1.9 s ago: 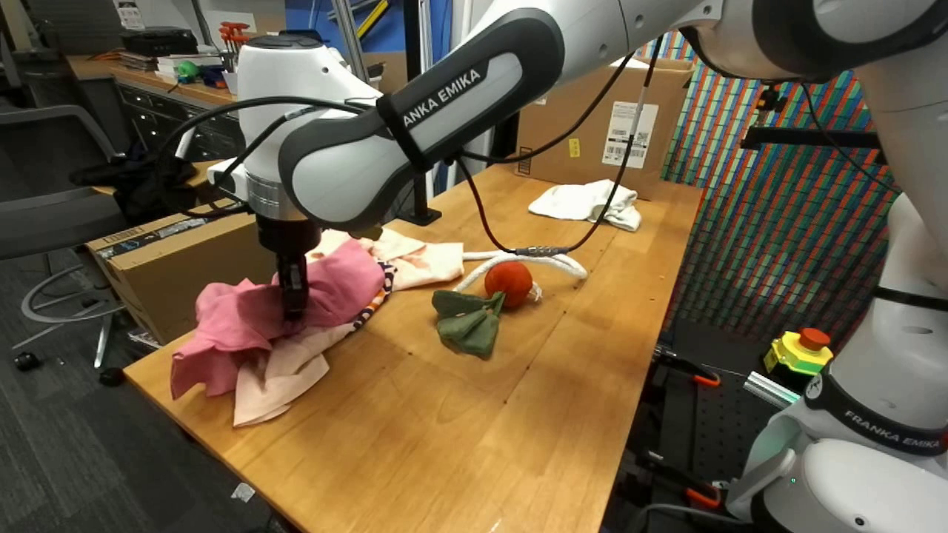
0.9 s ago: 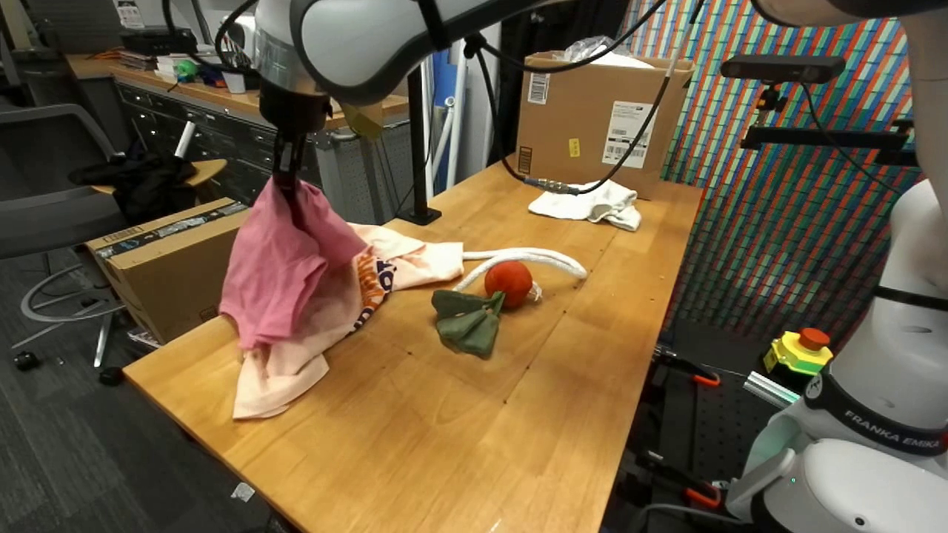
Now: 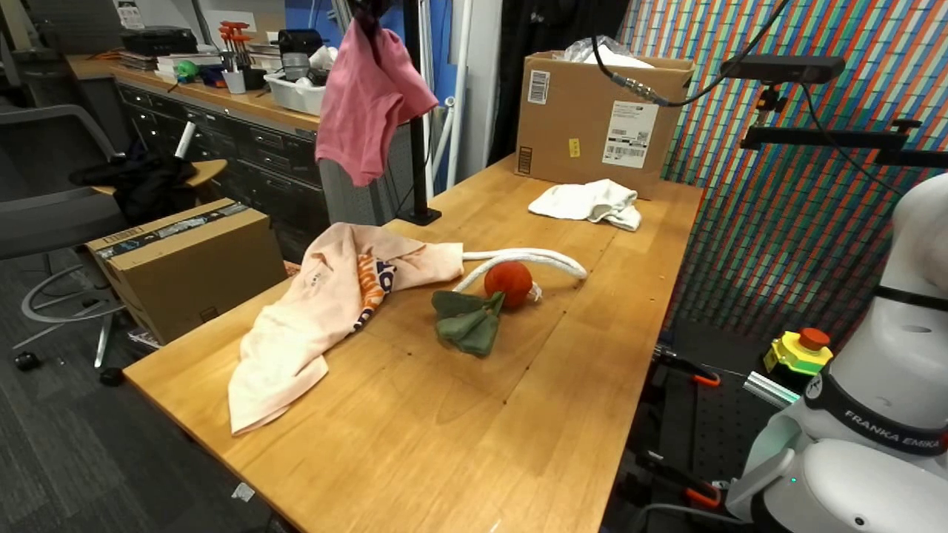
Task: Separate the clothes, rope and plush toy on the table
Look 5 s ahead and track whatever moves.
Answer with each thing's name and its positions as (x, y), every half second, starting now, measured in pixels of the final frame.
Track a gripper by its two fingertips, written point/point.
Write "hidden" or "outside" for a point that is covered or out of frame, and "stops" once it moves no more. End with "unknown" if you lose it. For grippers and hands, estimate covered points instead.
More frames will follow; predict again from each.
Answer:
pink cloth: (369, 98) (436, 83) (470, 90) (488, 126) (503, 205) (508, 279) (511, 352) (496, 372) (478, 384) (475, 395) (476, 417)
gripper: (368, 33)/(366, 36) (435, 20)/(433, 22) (468, 25)/(467, 26) (482, 60)/(482, 61) (496, 134)/(497, 134) (509, 221)/(511, 222) (504, 298)/(507, 299) (483, 316)/(488, 315) (457, 316)/(461, 315) (460, 334)/(463, 333) (473, 350)/(486, 343)

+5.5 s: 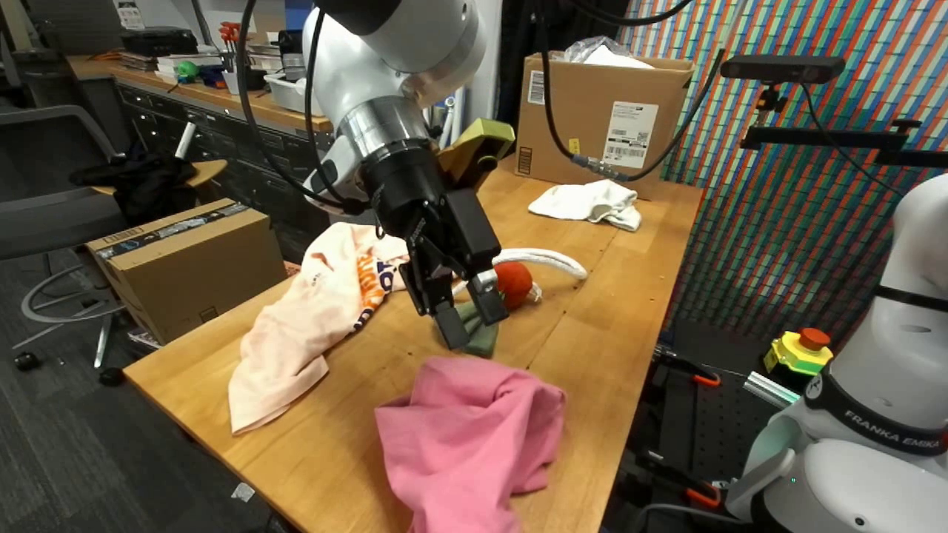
gripper: (465, 344)/(499, 323) (461, 310)/(492, 296) (450, 235)/(473, 233) (477, 135)/(498, 132) (542, 138)/(568, 143) (588, 164)/(621, 167) (590, 184)/(621, 189) (560, 195)/(575, 209) (548, 223)/(551, 244) (540, 262)/(539, 287) (528, 274)/(523, 300)

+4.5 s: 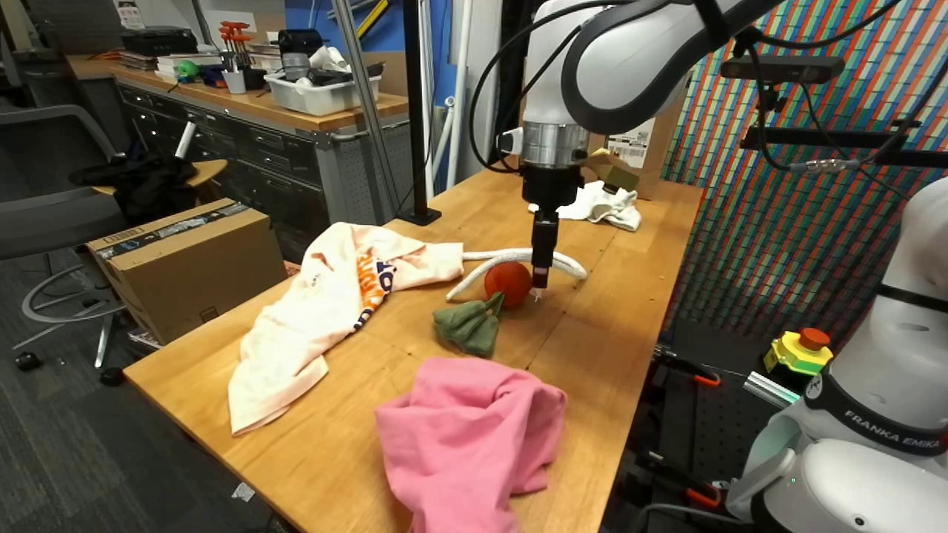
red plush radish with green leaves: (486, 306) (484, 306) (481, 306) (484, 303) (490, 301) (492, 300) (497, 297) (495, 284) (494, 245) (501, 205) (510, 184)
gripper: (541, 260)/(540, 285) (529, 274)/(525, 300) (518, 274)/(510, 299) (515, 270)/(503, 295) (515, 266)/(501, 292) (513, 273)/(504, 287) (508, 276)/(506, 279) (504, 263)/(502, 266) (507, 223)/(505, 226) (517, 186)/(515, 187) (529, 161)/(526, 163)

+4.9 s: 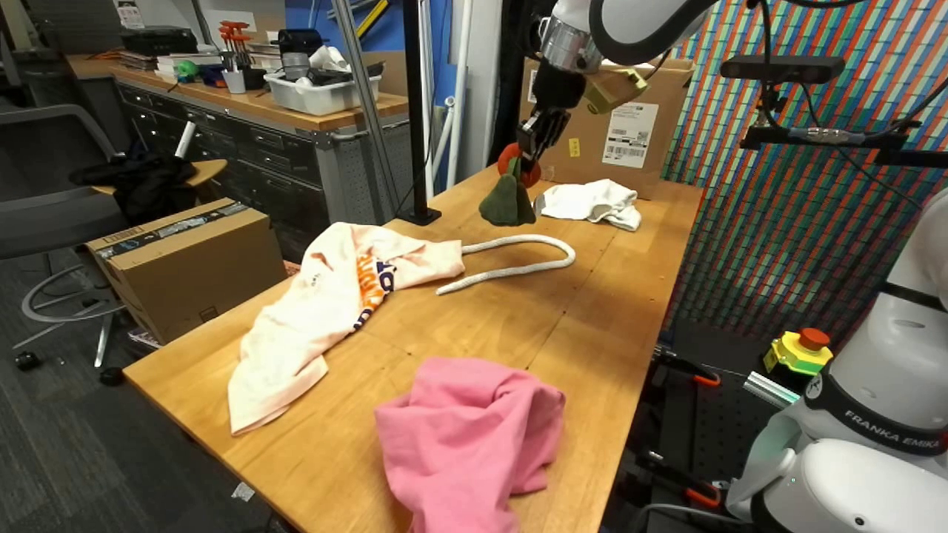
red plush radish with green leaves: (511, 187) (503, 170) (496, 153) (488, 139) (481, 157) (469, 165) (463, 178) (457, 190) stops
gripper: (528, 167)/(525, 169) (523, 127)/(520, 129) (506, 110)/(503, 112) (497, 118)/(494, 121) (489, 140)/(487, 142) (476, 149)/(474, 151) (477, 152)/(467, 161) (484, 148)/(466, 166) (489, 170)/(472, 187) (493, 193)/(481, 212) (496, 211)/(487, 234)

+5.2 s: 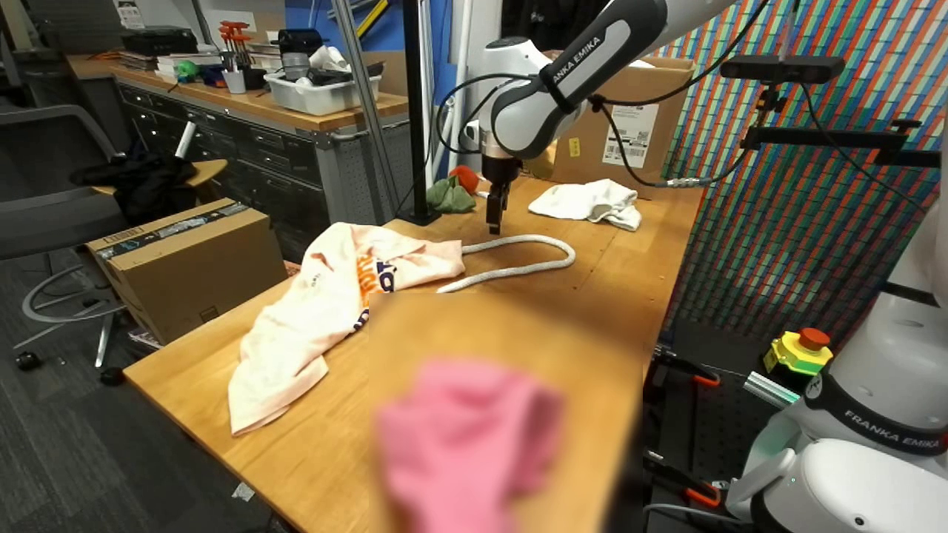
gripper: (501, 209)/(495, 233) (513, 203)/(513, 225) (503, 211)/(508, 231) (496, 223)/(504, 242) (488, 232)/(498, 252) (487, 236)/(497, 255) (486, 237)/(494, 252) (487, 240)/(489, 244) (488, 241)/(489, 243) (492, 240)/(493, 242) (501, 240)/(502, 242)

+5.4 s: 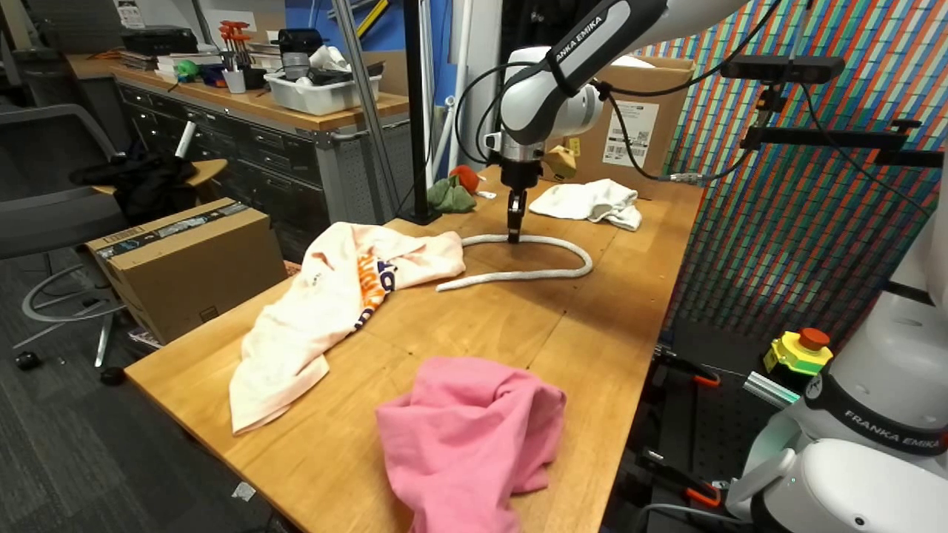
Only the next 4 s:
white rope: (520, 261) (532, 261) (545, 261) (562, 264) (578, 267) (587, 269) stops
gripper: (514, 240)/(514, 242) (534, 241)/(533, 243) (552, 243)/(551, 244) (575, 245)/(573, 247) (597, 248)/(595, 250) (614, 251)/(612, 253) (627, 251)/(618, 260) (616, 235)/(609, 251) (610, 186)/(610, 202)

